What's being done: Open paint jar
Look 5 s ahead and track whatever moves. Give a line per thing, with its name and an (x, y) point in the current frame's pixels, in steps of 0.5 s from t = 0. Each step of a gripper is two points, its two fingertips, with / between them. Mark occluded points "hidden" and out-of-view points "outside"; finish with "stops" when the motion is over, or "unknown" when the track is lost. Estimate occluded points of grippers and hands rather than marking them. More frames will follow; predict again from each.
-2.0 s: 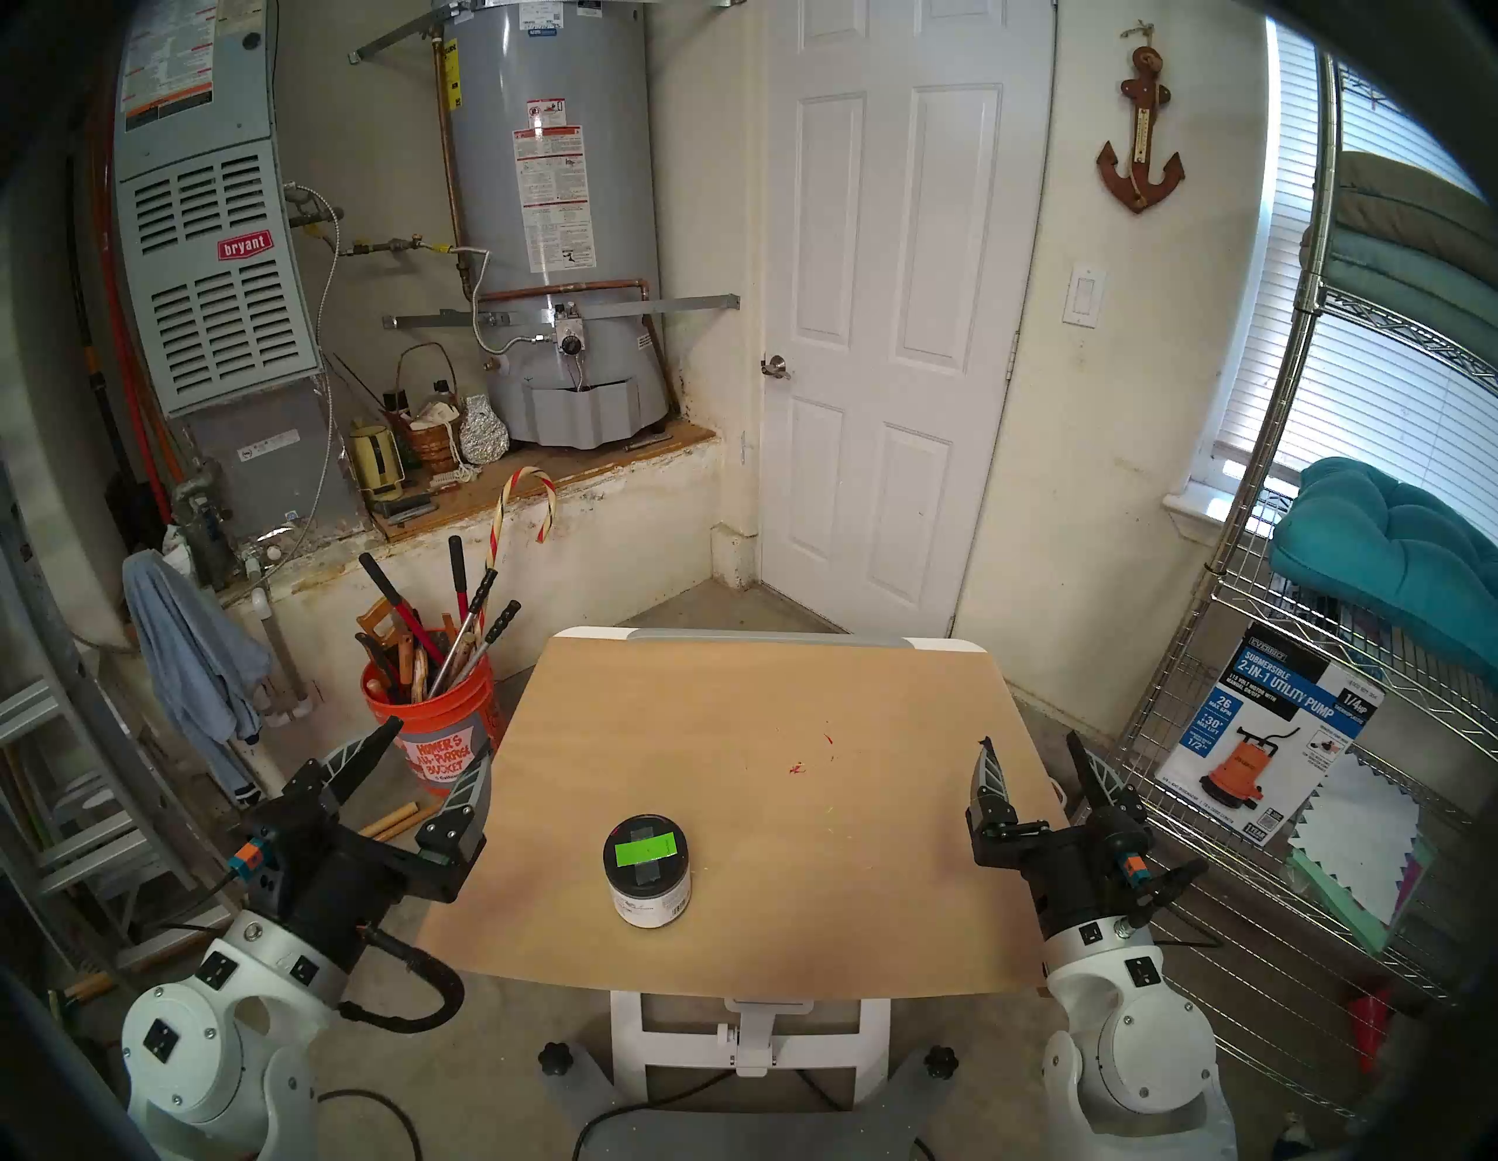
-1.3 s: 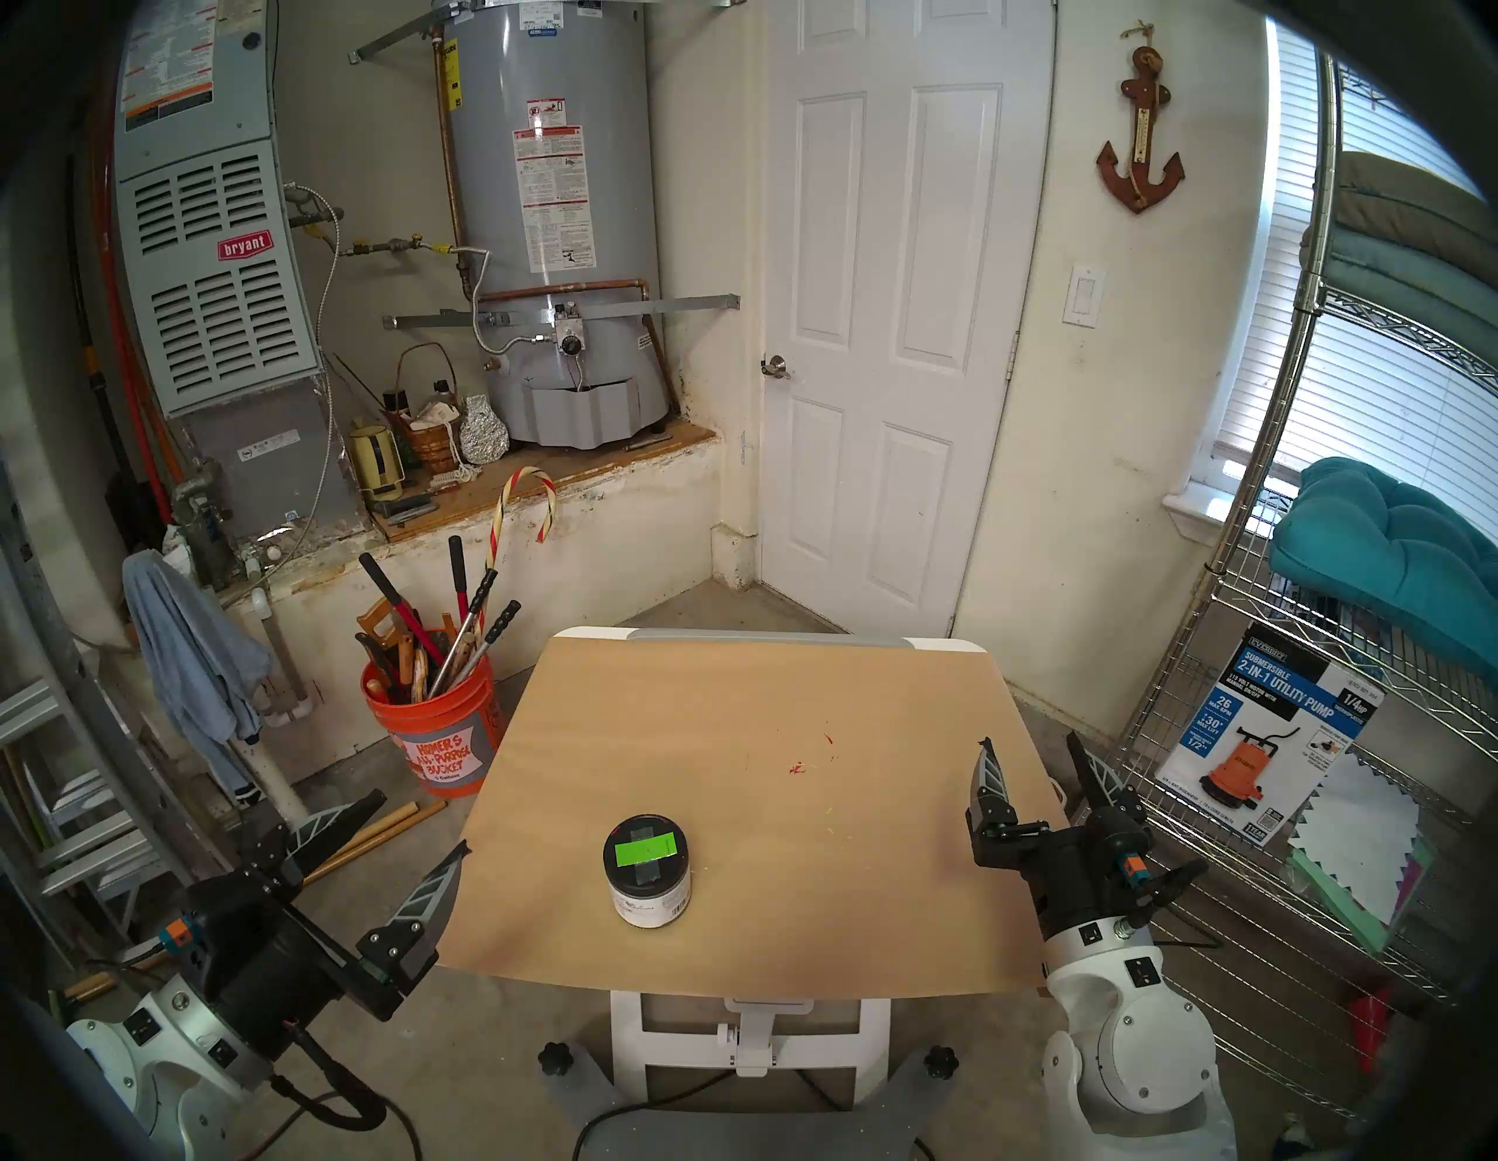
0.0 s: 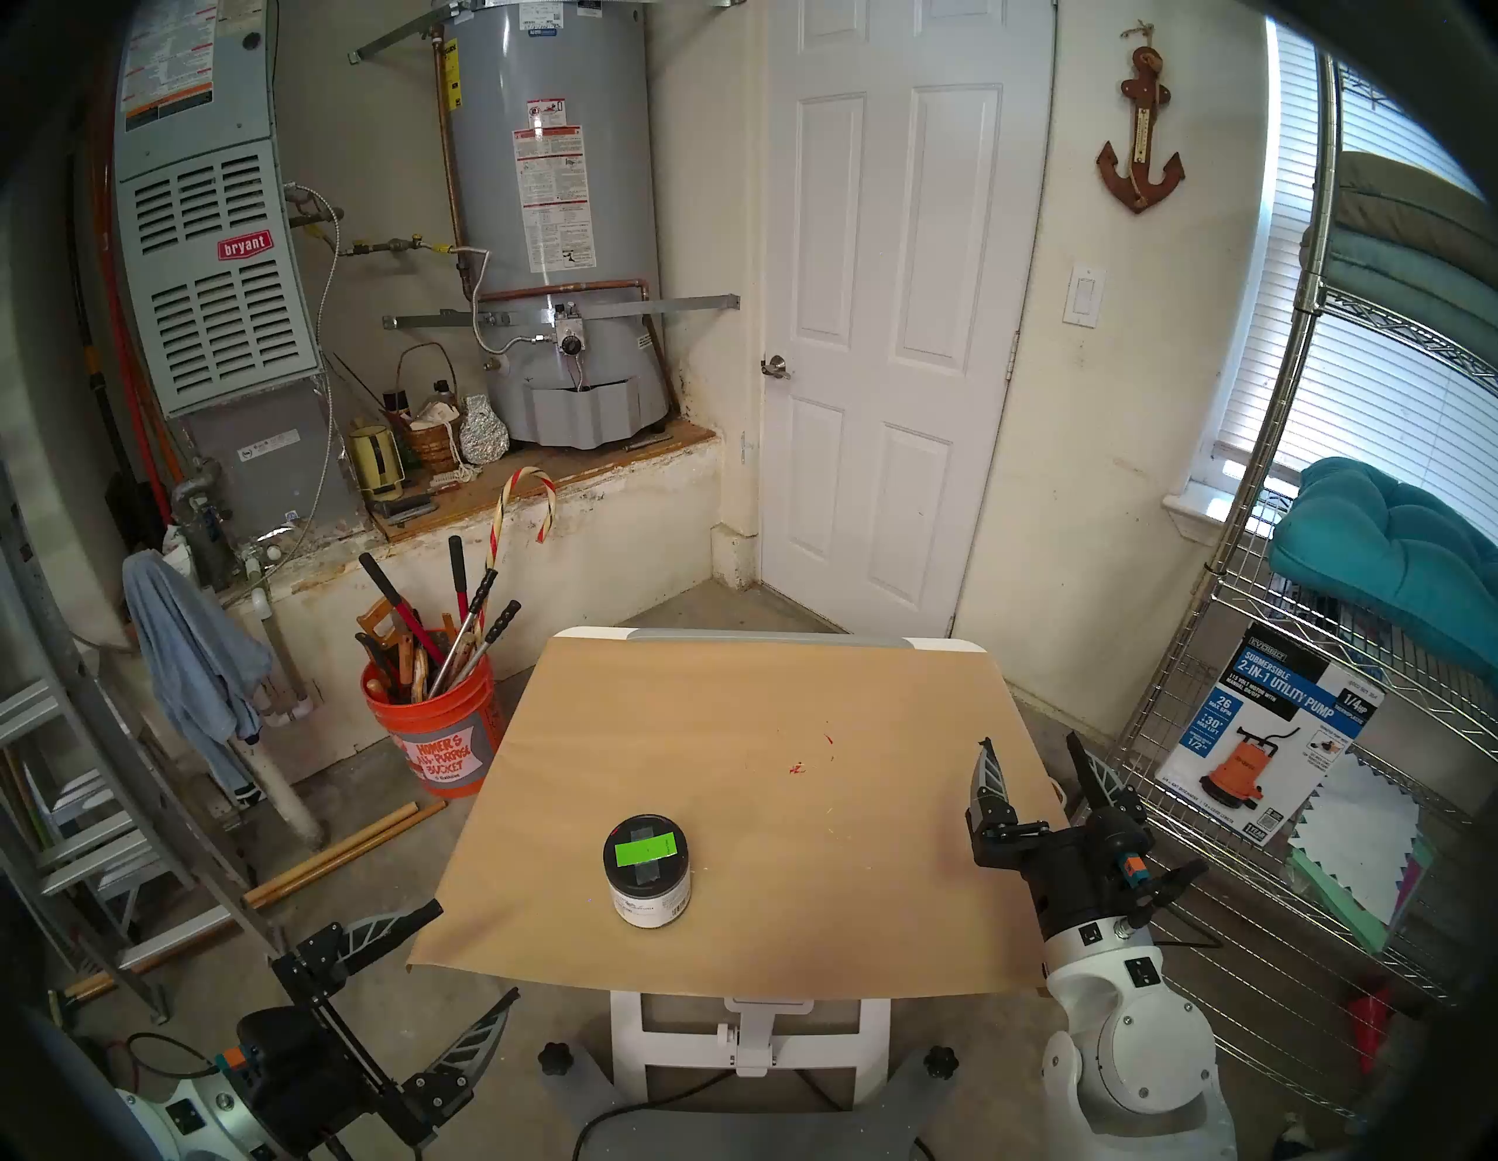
robot's left gripper: (450, 907)/(523, 989) (487, 926)/(555, 1014) (518, 910)/(583, 995) (552, 882)/(614, 961) (577, 854)/(636, 928) (606, 844)/(660, 918) (615, 842)/(668, 915) (624, 844)/(677, 915) (617, 828)/(672, 894) (625, 832)/(679, 894) (641, 831)/(694, 886)

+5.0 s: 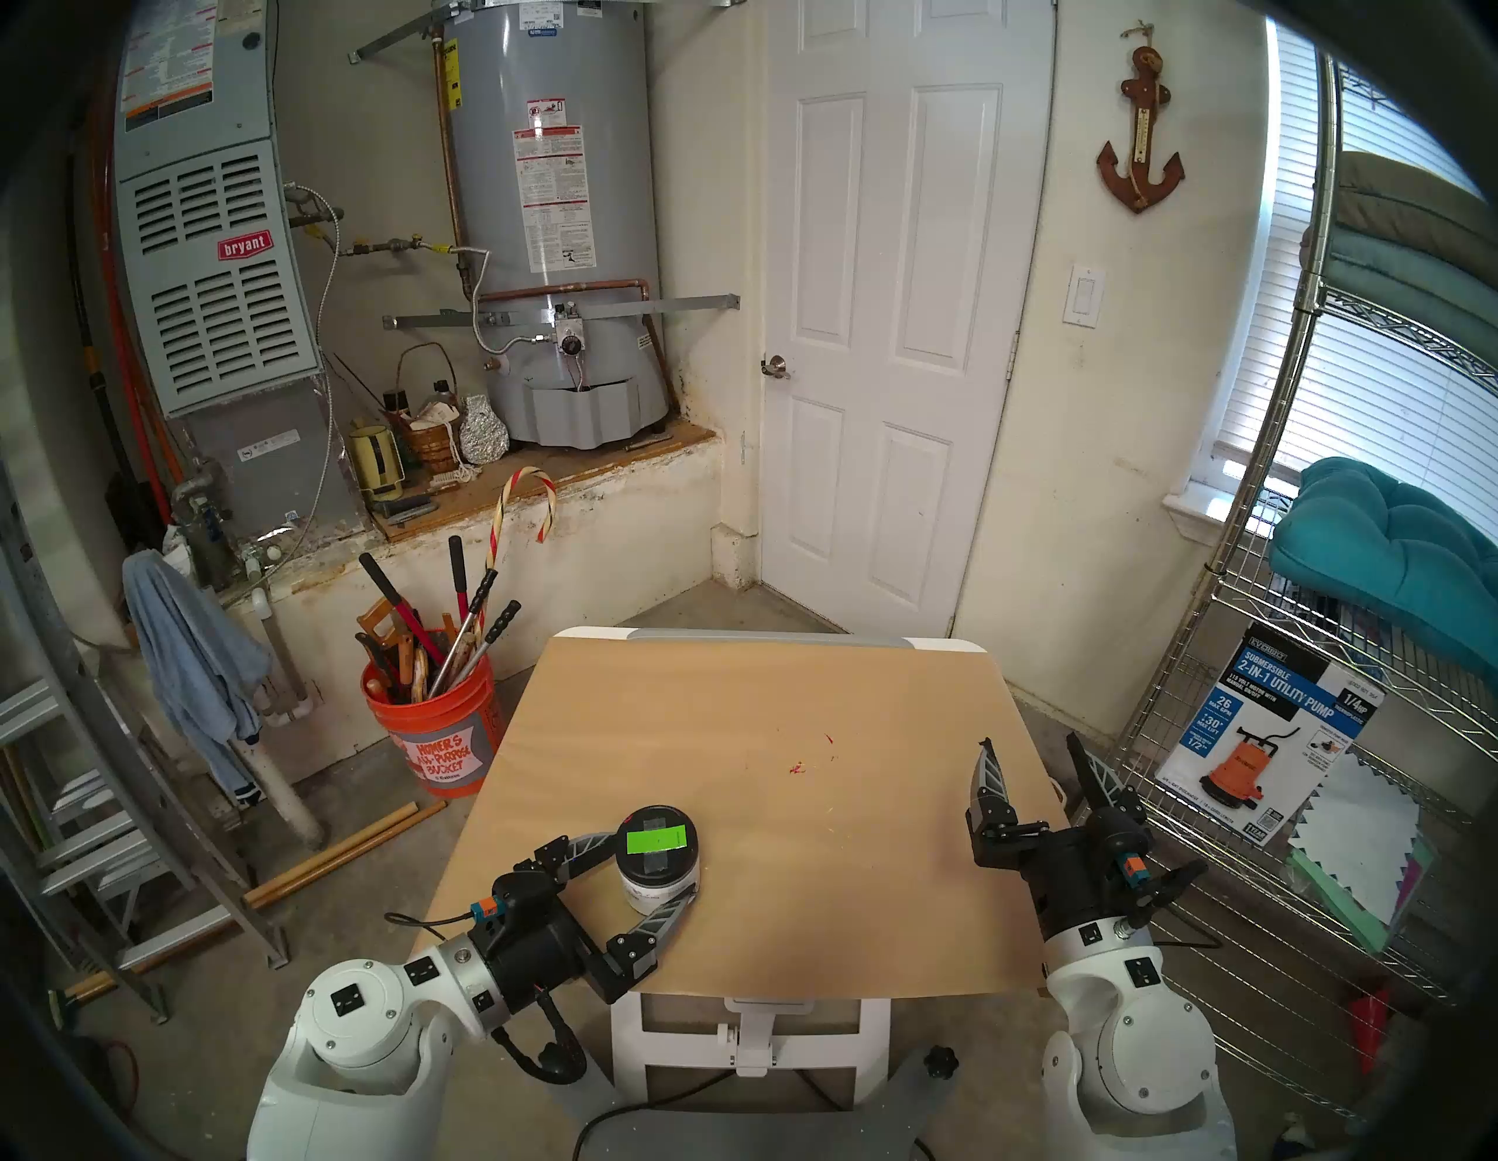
white paint jar with black lid: (658, 861) (660, 859) (657, 857) (652, 855) (667, 831) (681, 807) (697, 782) (730, 757) (777, 756) stops
robot's left gripper: (643, 830)/(696, 886) (651, 828)/(701, 879) (650, 828)/(700, 877) (650, 841)/(688, 880) (644, 848)/(674, 882) (671, 814)/(701, 845) (696, 777)/(726, 807) (727, 755)/(756, 781) (776, 752)/(802, 780) (779, 742)/(809, 780) (771, 735)/(807, 784)

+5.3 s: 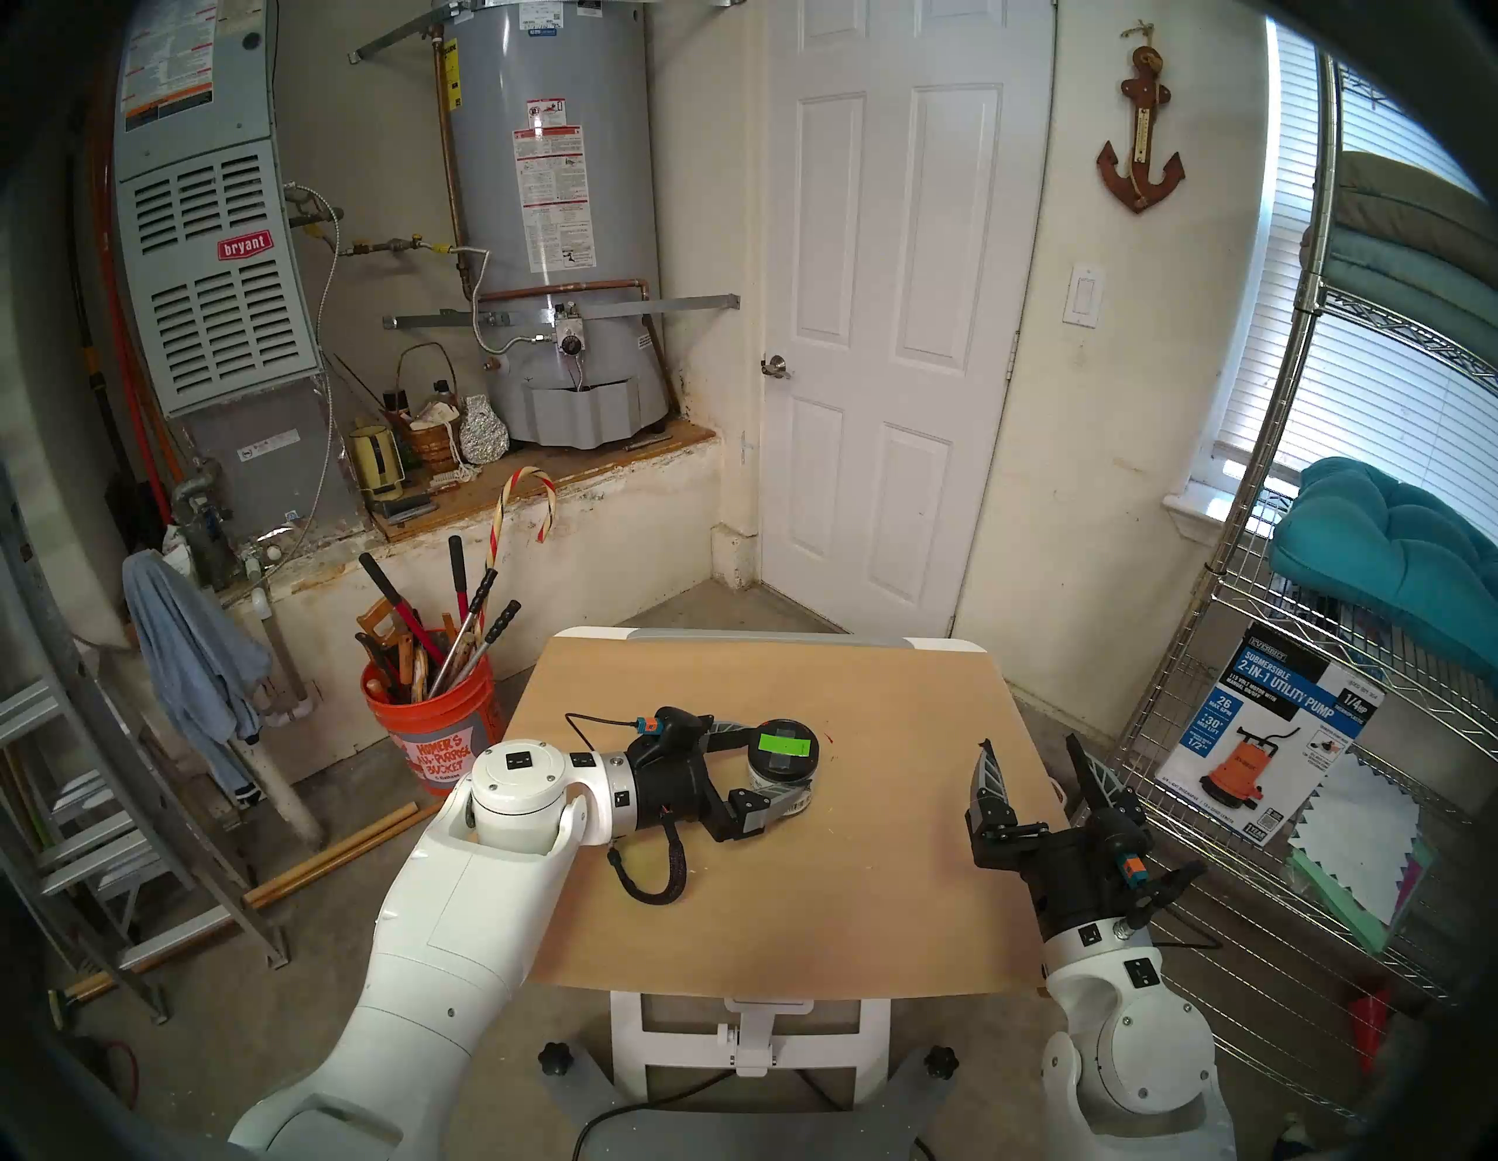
robot's left gripper: (771, 735)/(807, 784) (772, 734)/(808, 782) (772, 733)/(808, 782) (773, 733)/(809, 781) (773, 732)/(809, 781) (773, 732)/(809, 781) (773, 732)/(809, 781) (788, 738)/(822, 790) (787, 757)/(820, 809) (787, 756)/(819, 809) (784, 767)/(813, 821)

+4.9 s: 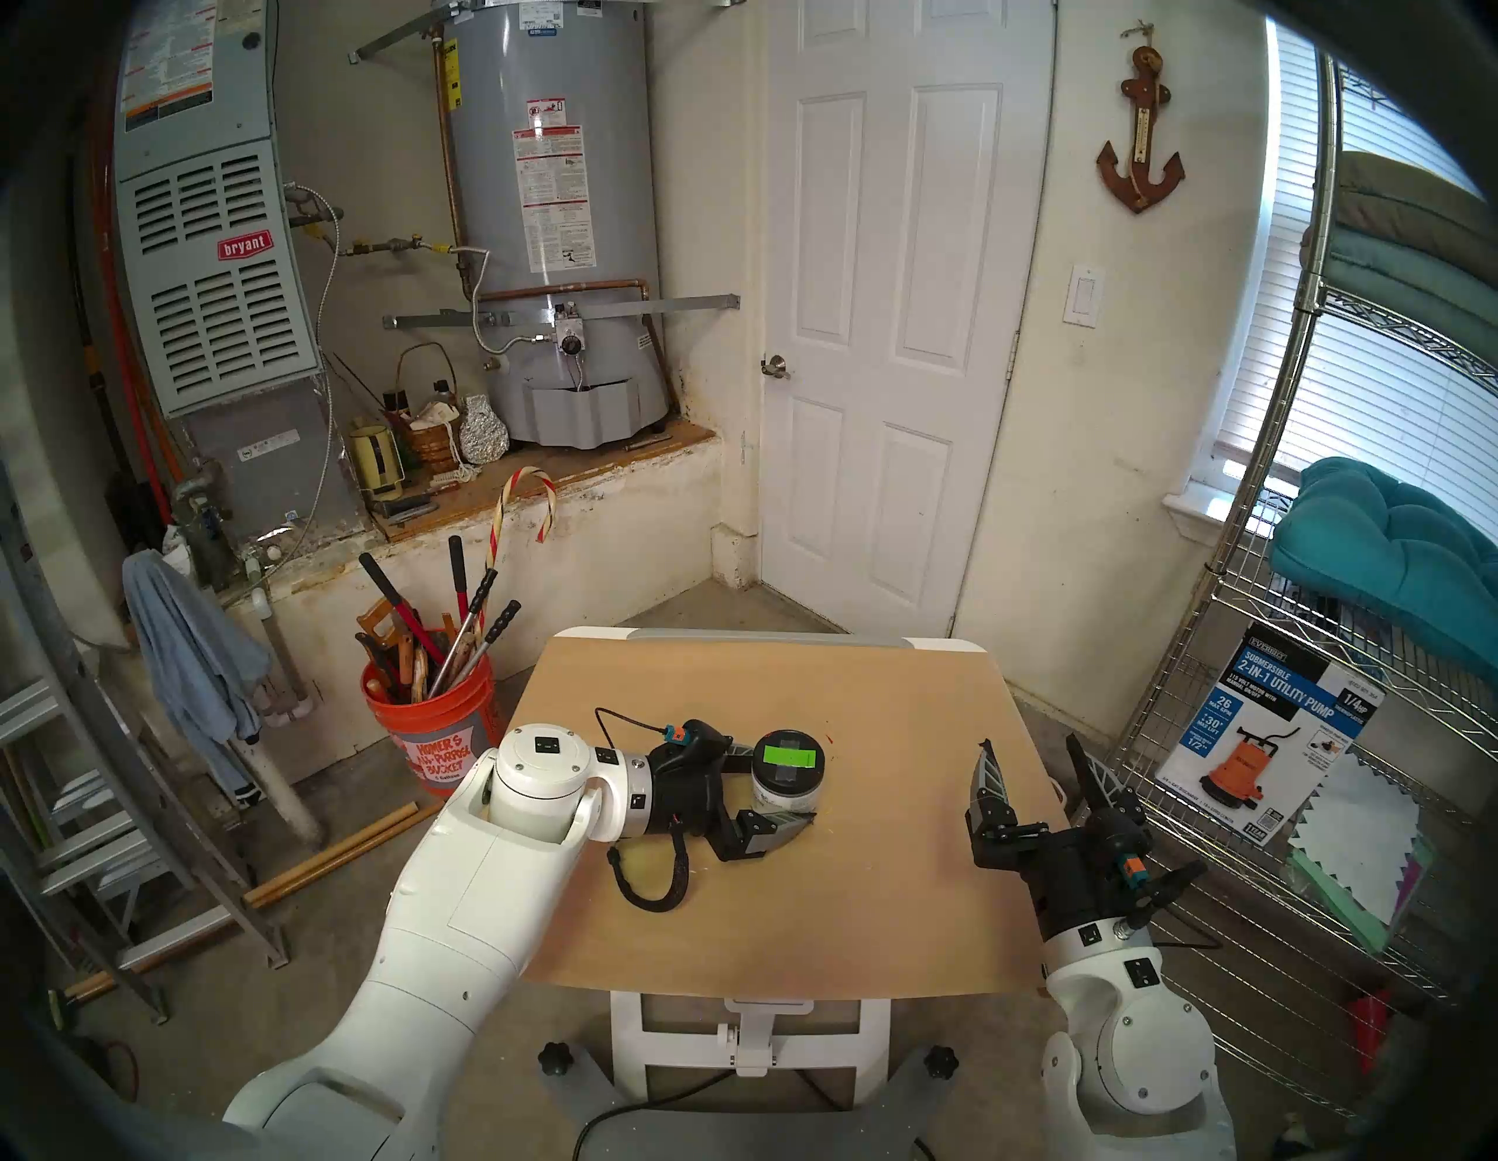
robot's right gripper: (1065, 742)/(983, 743) (1065, 742)/(983, 743) (1065, 742)/(983, 743) (1043, 740)/(964, 745) (1002, 730)/(929, 742) (952, 754)/(883, 774) (879, 762)/(809, 795) (844, 764)/(771, 802) (814, 779)/(744, 830) (803, 752)/(732, 798) (807, 742)/(738, 780)

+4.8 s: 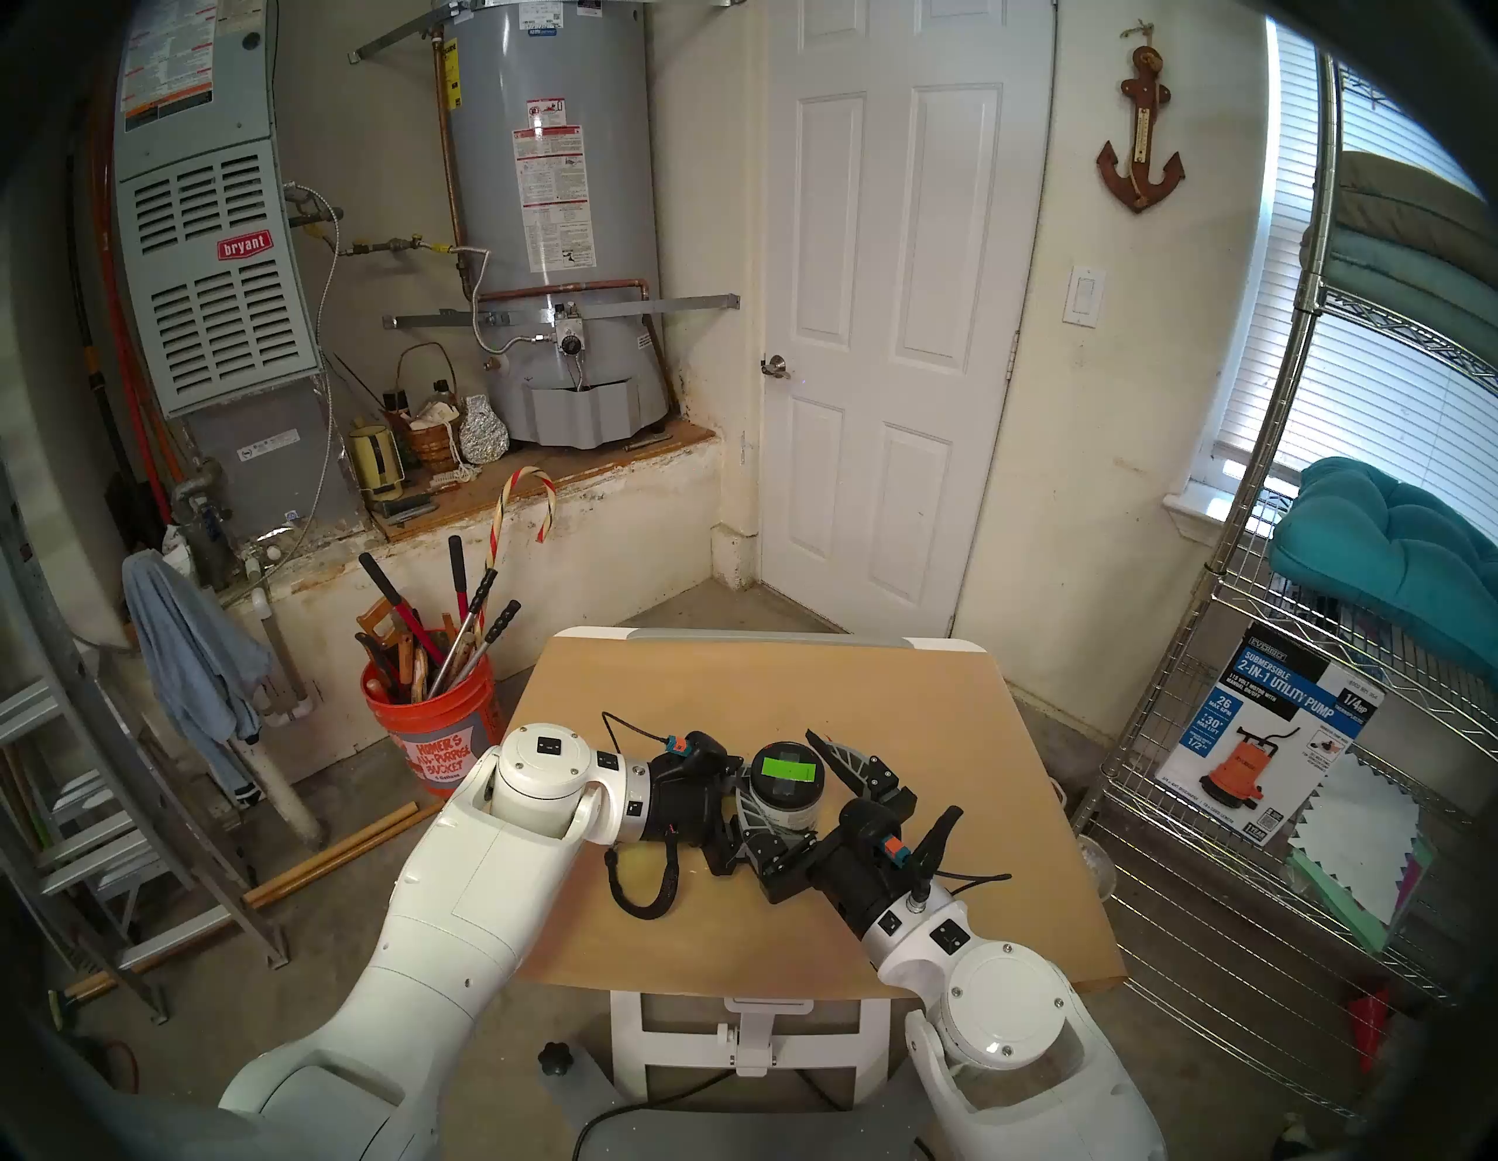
robot's right gripper: (806, 742)/(735, 782) (808, 743)/(739, 779) (811, 739)/(742, 771) (815, 749)/(747, 780) (811, 749)/(742, 779) (804, 745)/(743, 771) (793, 747)/(750, 768) (780, 753)/(743, 780) stops

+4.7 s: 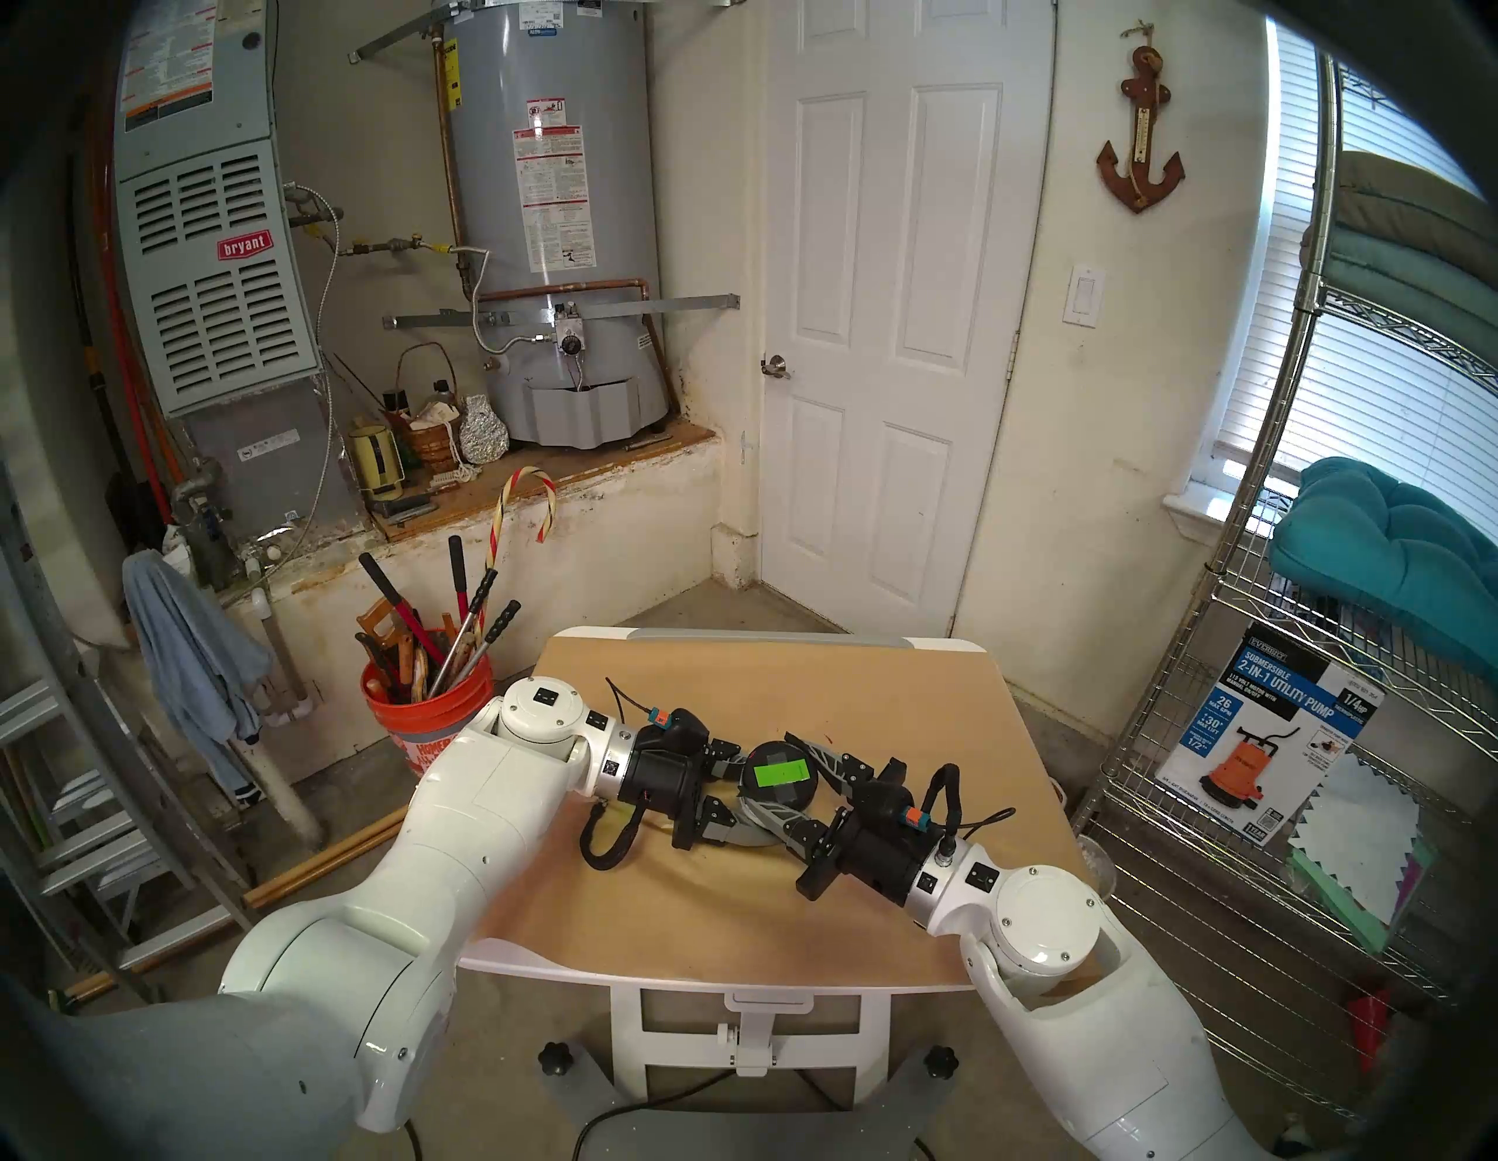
white paint jar with black lid: (775, 791) (763, 791) (763, 788) (768, 783) (779, 777) (788, 768) (796, 758) (790, 761) (784, 770) stops
robot's left gripper: (781, 791)/(781, 828) (774, 781)/(774, 827) (773, 767)/(775, 827) (785, 761)/(796, 824) (787, 757)/(808, 819) (788, 739)/(819, 797) (792, 728)/(826, 784) (803, 738)/(827, 783) (796, 757)/(817, 799) (793, 764)/(812, 805) (792, 772)/(809, 812)
robot's right gripper: (777, 756)/(750, 788) (764, 758)/(736, 791) (759, 750)/(730, 779) (776, 748)/(742, 773) (789, 739)/(753, 760) (799, 728)/(762, 746) (803, 720)/(766, 736) (800, 721)/(762, 738) (792, 729)/(755, 747) (789, 733)/(752, 751) (785, 738)/(749, 759)

